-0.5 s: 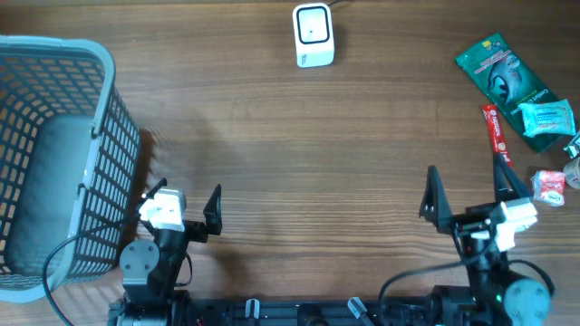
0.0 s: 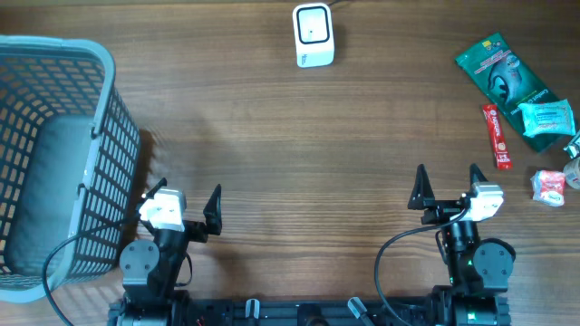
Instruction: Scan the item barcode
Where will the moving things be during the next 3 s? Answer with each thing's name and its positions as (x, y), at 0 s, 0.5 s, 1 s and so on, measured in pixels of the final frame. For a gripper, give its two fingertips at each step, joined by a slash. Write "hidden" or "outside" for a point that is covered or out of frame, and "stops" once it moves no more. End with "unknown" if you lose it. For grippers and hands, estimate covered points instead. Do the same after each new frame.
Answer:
robot's left gripper: (169, 179)/(216, 186) (169, 179)/(216, 186) (169, 179)/(216, 186) (161, 180)/(208, 184) (159, 178)/(207, 181) (153, 171)/(202, 173) (153, 172)/(202, 173)

